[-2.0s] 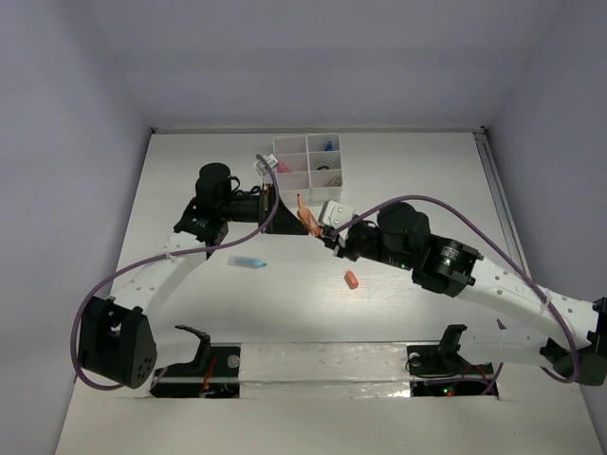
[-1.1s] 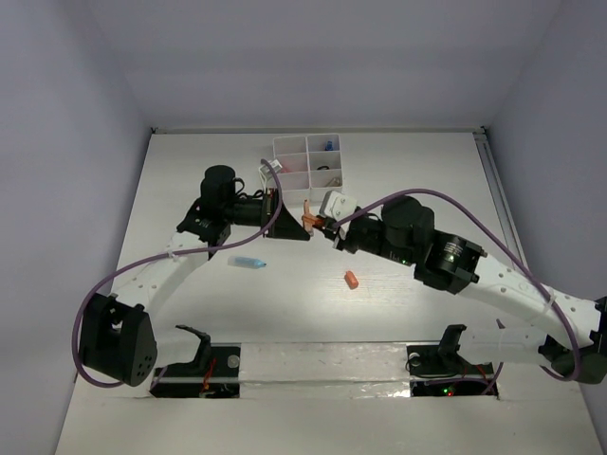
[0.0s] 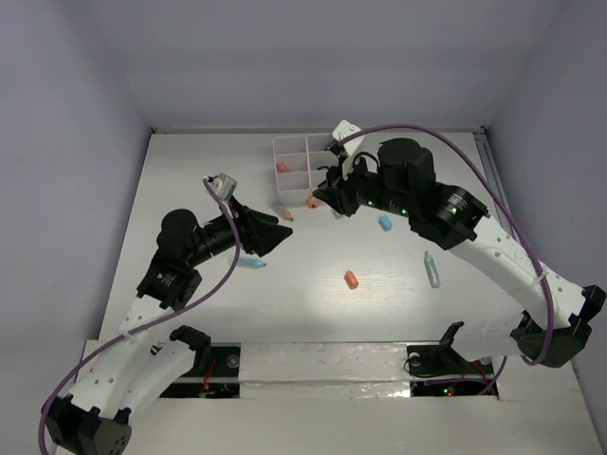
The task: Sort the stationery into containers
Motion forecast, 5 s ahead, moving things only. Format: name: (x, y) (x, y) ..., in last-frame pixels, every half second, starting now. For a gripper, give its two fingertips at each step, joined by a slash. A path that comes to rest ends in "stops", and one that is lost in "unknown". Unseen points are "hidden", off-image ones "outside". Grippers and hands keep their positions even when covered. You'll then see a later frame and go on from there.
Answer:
orange translucent highlighter: (314, 201) (303, 200) (303, 201) (299, 205) (294, 210) (292, 211) (292, 211) (291, 212) (290, 213) (292, 211) (297, 214)
robot's left gripper: (279, 219)/(291, 228) (283, 205)/(296, 221) (284, 201)/(293, 211) (284, 202)/(297, 222) (284, 211)/(291, 229) (287, 221)/(290, 230) (286, 223)/(288, 229) (287, 221)/(288, 227) (291, 218)/(293, 224) (293, 217)/(295, 222) (302, 218)/(304, 222)
robot's right gripper: (312, 192)/(315, 188) (307, 186)/(310, 182) (304, 186)/(307, 183) (306, 186)/(308, 182) (304, 188)/(305, 185) (302, 186)/(303, 183) (304, 185)/(305, 181) (302, 185)/(303, 181) (295, 194)/(296, 191) (293, 196)/(293, 193) (285, 203)/(286, 199)

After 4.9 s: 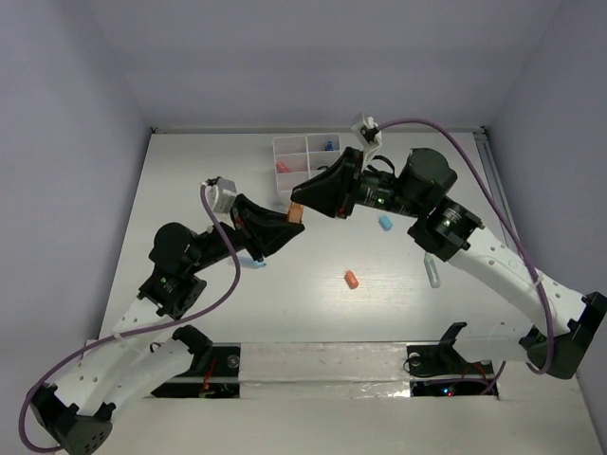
orange translucent highlighter: (296, 211) (300, 223) (305, 224) (313, 239) (299, 181) (297, 158) (295, 155) (295, 159) (295, 166) stops
robot's left gripper: (300, 217)/(302, 221) (309, 232)/(311, 235) (307, 235)/(310, 238) (288, 205)/(298, 216) (245, 211)/(274, 235) (225, 212)/(261, 219) (225, 211)/(260, 217) stops
robot's right gripper: (288, 200)/(289, 196) (289, 219)/(290, 216) (298, 223)/(300, 221) (310, 229)/(312, 228) (298, 162)/(300, 162) (294, 147)/(297, 146) (289, 145)/(292, 143) (289, 148)/(292, 146) (286, 153)/(296, 146) (290, 168)/(296, 163) (260, 262)/(267, 242)

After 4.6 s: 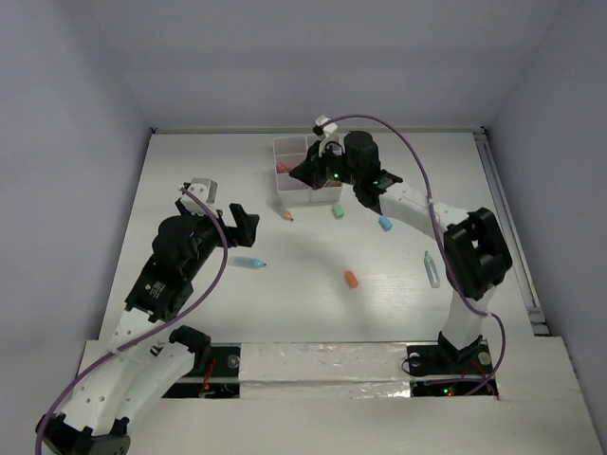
blue highlighter: (247, 263) (247, 263) (247, 263) (247, 261) (256, 265) (291, 262) (298, 249) (291, 239) (282, 228) (273, 217) (268, 212)
robot's left gripper: (221, 210)/(257, 215) (223, 210)/(259, 215) (223, 209)/(258, 216) (221, 208)/(256, 216) (220, 208)/(255, 211) (246, 205)/(272, 207) (269, 240)/(283, 239) (280, 246)/(285, 245) (282, 247)/(284, 247) (269, 221)/(271, 222) (256, 213)/(257, 214)
robot's right gripper: (289, 174)/(289, 174) (262, 269)/(269, 246) (264, 279)/(274, 256) (254, 268)/(259, 251) (259, 267)/(260, 261) (297, 268)/(300, 261) (303, 255)/(306, 247) (294, 253)/(296, 245) (293, 254)/(295, 246) (297, 233)/(319, 207) (271, 236)/(283, 221)

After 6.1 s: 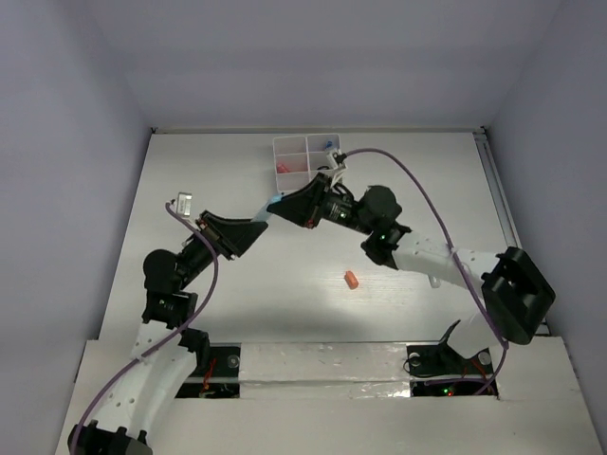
blue highlighter: (266, 210) (290, 212) (284, 225) (272, 223) (267, 220) stops
robot's left gripper: (263, 219)/(265, 221) (274, 238)/(279, 243) (277, 239)/(281, 243) (279, 244)/(280, 245) (273, 239)/(276, 241) (268, 240)/(271, 242) stops
robot's right gripper: (269, 202)/(270, 201) (291, 211)/(291, 210) (286, 225)/(286, 224) (269, 222)/(269, 221) (273, 225)/(278, 217) (352, 213)/(370, 211) (368, 228)/(390, 226) (365, 225)/(387, 226) (365, 222)/(387, 223) (369, 218)/(388, 219) (377, 214)/(388, 214)

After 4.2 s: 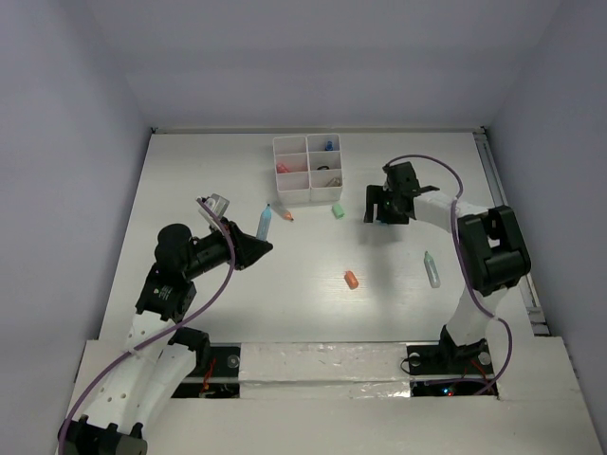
blue highlighter: (264, 224) (264, 224) (264, 224) (263, 223) (260, 222) (255, 220) (250, 218) (247, 218) (244, 217) (242, 214) (239, 209)
blue cap: (385, 223) (383, 218) (383, 217) (374, 201) (306, 184) (257, 182) (251, 185) (249, 188) (246, 192) (242, 193) (240, 189)
robot's left gripper: (268, 242)/(271, 244) (268, 242)/(271, 244) (268, 242)/(271, 244) (268, 242)/(271, 244) (265, 239)/(268, 240) (262, 236)/(265, 237) (255, 235)/(258, 236) (254, 235)/(257, 236) (251, 235)/(255, 236) (246, 232)/(250, 233) (243, 230)/(247, 230)
robot's right gripper: (366, 220)/(388, 222) (372, 216)/(389, 216) (378, 215)/(389, 215) (380, 211)/(387, 210) (293, 160)/(298, 160) (247, 177)/(253, 176) (248, 176)/(254, 175) (244, 185)/(250, 184) (240, 189)/(246, 187) stops

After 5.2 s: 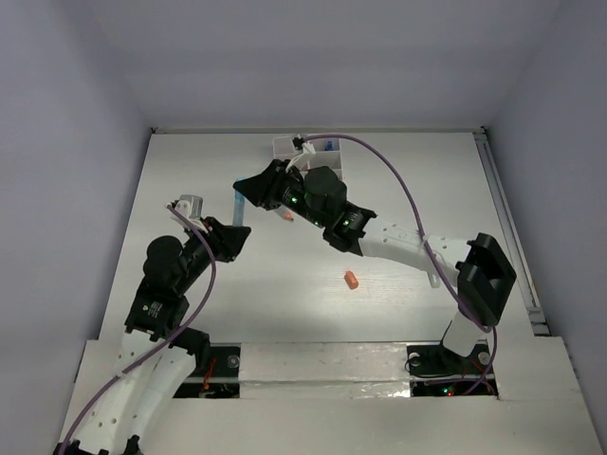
blue highlighter: (238, 208) (250, 202) (260, 201) (266, 200) (276, 201) (281, 202) (293, 207) (297, 190) (296, 175) (295, 181) (293, 187)
blue cap: (239, 187) (250, 182) (263, 181) (270, 183) (280, 186) (285, 188) (296, 191) (299, 175) (297, 160) hidden (284, 187)
robot's left gripper: (243, 225)/(247, 226) (255, 218)/(259, 218) (261, 217)/(266, 218) (266, 213)/(271, 214) (273, 215)/(279, 217) (275, 221)/(281, 223) (259, 188)/(274, 193) (229, 212)/(265, 220) (223, 217)/(260, 222) stops
robot's right gripper: (234, 186)/(239, 186) (243, 182)/(249, 181) (256, 183)/(262, 182) (263, 187)/(268, 186) (274, 193)/(279, 191) (280, 196)/(284, 196) (296, 195)/(300, 195) (296, 166)/(302, 166) (296, 153)/(302, 152) (295, 156)/(302, 155) (298, 164)/(306, 162)

